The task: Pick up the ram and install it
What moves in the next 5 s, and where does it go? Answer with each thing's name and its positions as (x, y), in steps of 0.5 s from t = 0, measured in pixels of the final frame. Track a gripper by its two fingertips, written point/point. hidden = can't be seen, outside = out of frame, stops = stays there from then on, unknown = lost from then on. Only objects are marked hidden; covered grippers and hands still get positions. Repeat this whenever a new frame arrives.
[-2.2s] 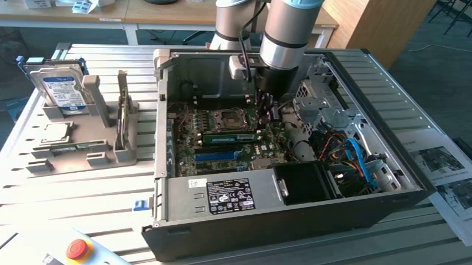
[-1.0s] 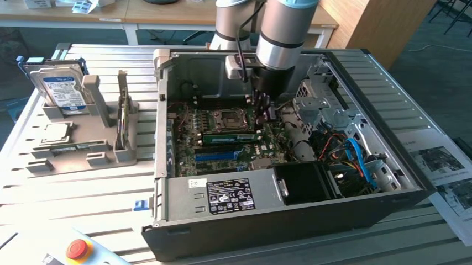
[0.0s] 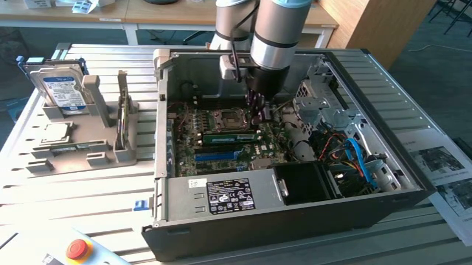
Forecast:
gripper: (253, 128)/(253, 128) (250, 128)/(250, 128) (248, 128)/(248, 128) (245, 128)/(245, 128) (243, 129)/(243, 129) (240, 129)/(240, 129) (238, 129)/(238, 129) (235, 129)/(235, 129) (233, 129)/(233, 129) stops

